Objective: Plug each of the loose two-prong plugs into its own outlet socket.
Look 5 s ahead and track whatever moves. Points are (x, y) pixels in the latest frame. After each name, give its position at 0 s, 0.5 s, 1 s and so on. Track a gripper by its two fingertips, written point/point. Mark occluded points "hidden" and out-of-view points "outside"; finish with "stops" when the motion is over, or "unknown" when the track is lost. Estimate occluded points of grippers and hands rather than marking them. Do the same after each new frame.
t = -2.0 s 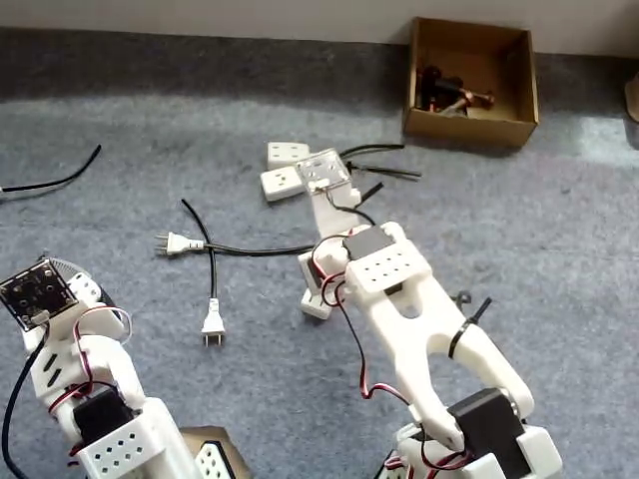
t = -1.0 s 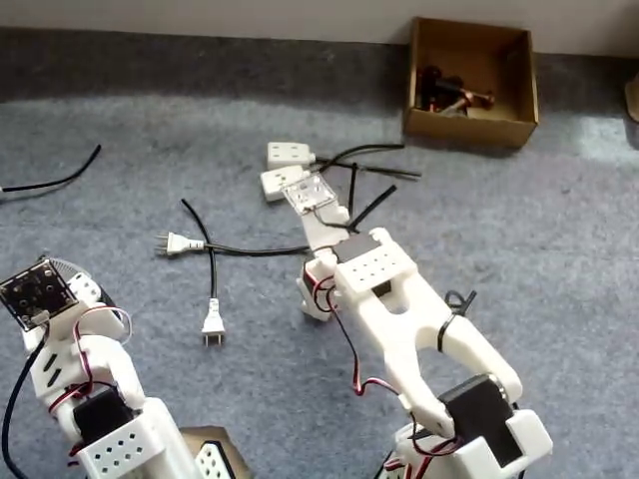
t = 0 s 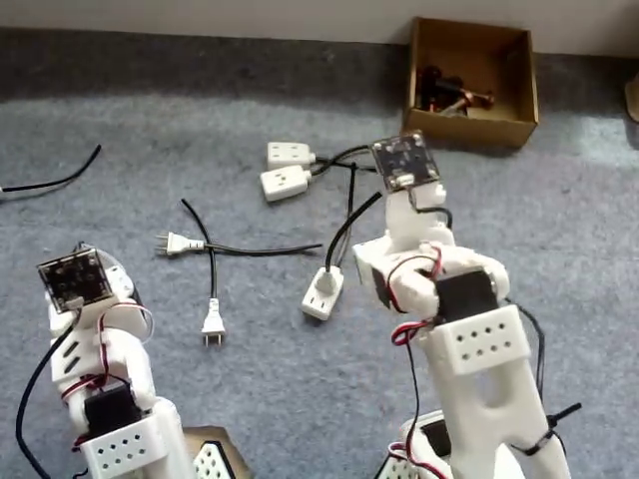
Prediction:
left gripper: (75, 249)/(83, 244) (133, 247)/(142, 246) (183, 246)/(194, 248) (211, 251)/(226, 256) (264, 259)/(295, 274) (276, 275)/(313, 290) (299, 279)/(338, 300) (308, 283)/(339, 301) (306, 283)/(337, 301) (303, 283)/(346, 306) (307, 286)/(351, 312)
right gripper: (391, 244)/(417, 239) (420, 260)/(443, 257) (444, 273)/(466, 272) (452, 276)/(474, 276) (460, 276)/(482, 276) (462, 277)/(484, 277) (473, 279)/(494, 281) stops

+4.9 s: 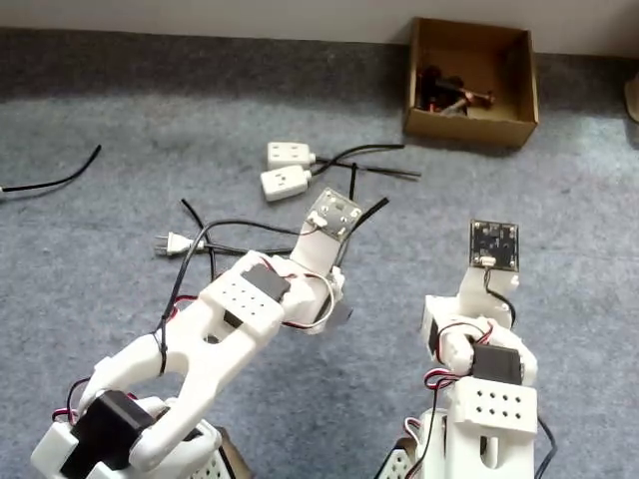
white outlet socket with black cord: (323, 291) (323, 291) (323, 291) (323, 291) (323, 288) (308, 273) (289, 233) (190, 208) (41, 205) hidden hidden
white two-prong plug with black cord: (332, 274) (332, 274) (332, 274) (332, 274) (332, 274) (315, 257) (296, 218) (192, 189) (37, 185) hidden hidden
left gripper: (307, 286)/(351, 312) (307, 286)/(347, 310) (307, 286)/(343, 308) (308, 286)/(339, 304) (310, 285)/(335, 298) (295, 271)/(322, 283) (276, 233)/(302, 244) (175, 211)/(204, 216) (30, 215)/(57, 208) outside outside

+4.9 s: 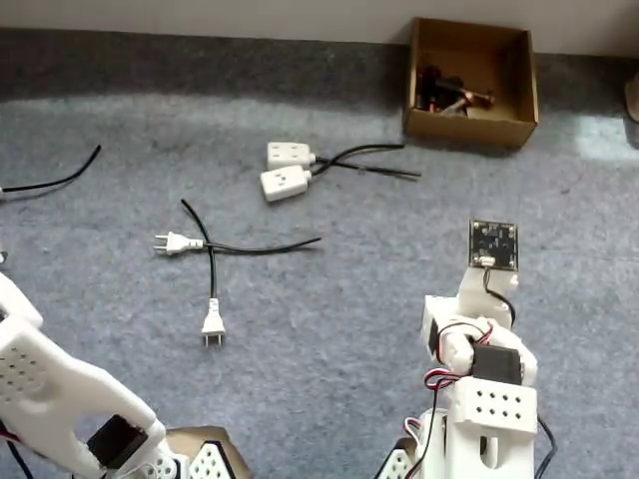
left gripper: outside outside outside outside outside outside outside outside (52, 146)/(94, 157) (168, 149)/(199, 176) (216, 168)/(236, 207)

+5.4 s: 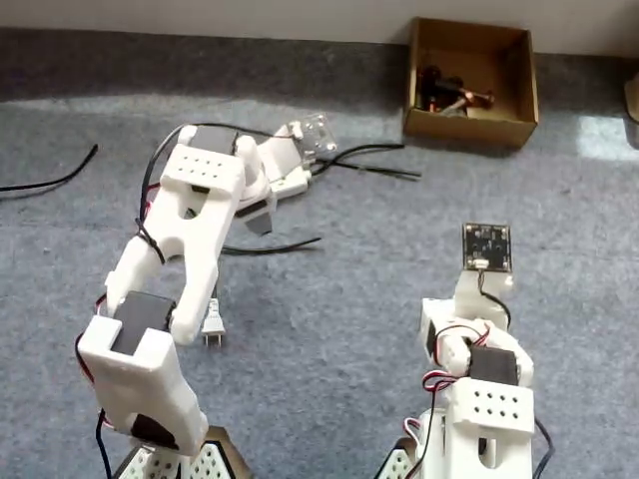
white outlet socket with black cord: (287, 182) (287, 182) (287, 182) (287, 182) (287, 182) (286, 178) (286, 178) (284, 170) (281, 160) (279, 158) (276, 164)
white outlet socket with black cord: (291, 156) (291, 156) (291, 156) (291, 156) (291, 156) (291, 153) (292, 153) (290, 142) (287, 128) (286, 123) (285, 124)
left gripper: (256, 183)/(266, 233) (260, 175)/(274, 218) (263, 168)/(281, 204) (263, 164)/(285, 192) (267, 166)/(286, 193) (270, 164)/(286, 192) (269, 165)/(292, 215) (267, 159)/(289, 203) (265, 151)/(283, 181) (264, 150)/(279, 174) (262, 156)/(277, 180)

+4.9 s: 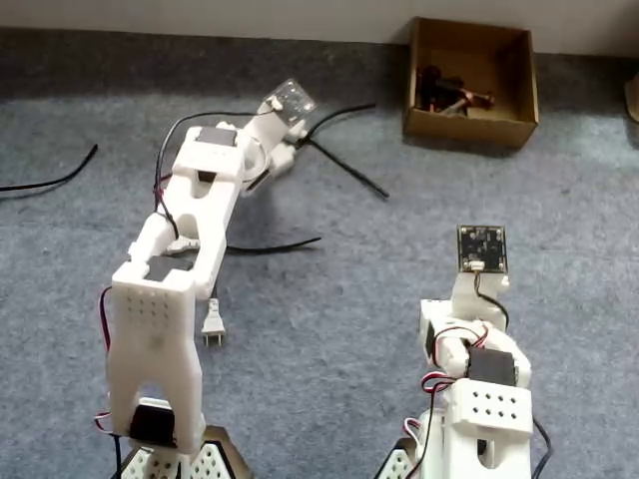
white outlet socket with black cord: (276, 162) (283, 167) (302, 175) (326, 200) (346, 250) (348, 272) (354, 284) (354, 292) (353, 299) stops
left gripper: (262, 154)/(277, 178) (268, 160)/(281, 184) (286, 168)/(297, 194) (310, 193)/(321, 219) (327, 246)/(341, 269) (330, 270)/(345, 290) (336, 281)/(350, 302) (336, 289)/(349, 310) (335, 295)/(350, 317) (338, 296)/(359, 330) (339, 295)/(364, 336)
right gripper: (467, 286)/(488, 287) (467, 286)/(488, 287) (467, 286)/(488, 287) (467, 286)/(488, 287) (481, 286)/(502, 289) (501, 290)/(522, 295) stops

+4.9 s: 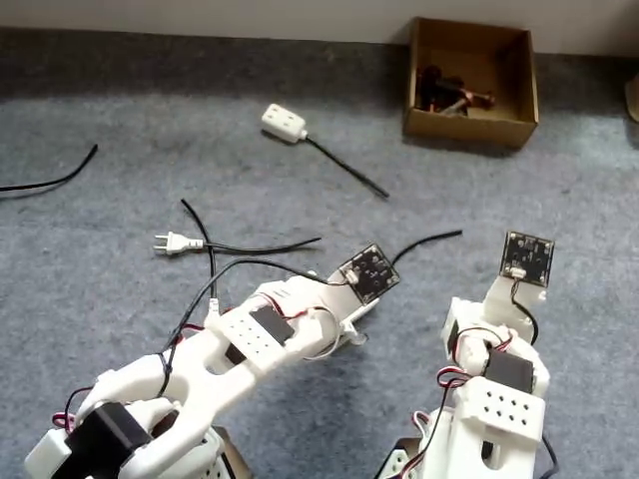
white outlet socket with black cord: (356, 300) (356, 299) (348, 288) (333, 269) (328, 250) stops
left gripper: (340, 297)/(365, 338) (331, 281)/(356, 318) (321, 265)/(350, 298) (303, 243)/(333, 273) (296, 212)/(328, 235) (290, 199)/(322, 219) (291, 192)/(320, 212) (305, 227)/(321, 260) (318, 246)/(329, 289) (319, 242)/(327, 283) (316, 234)/(323, 269)

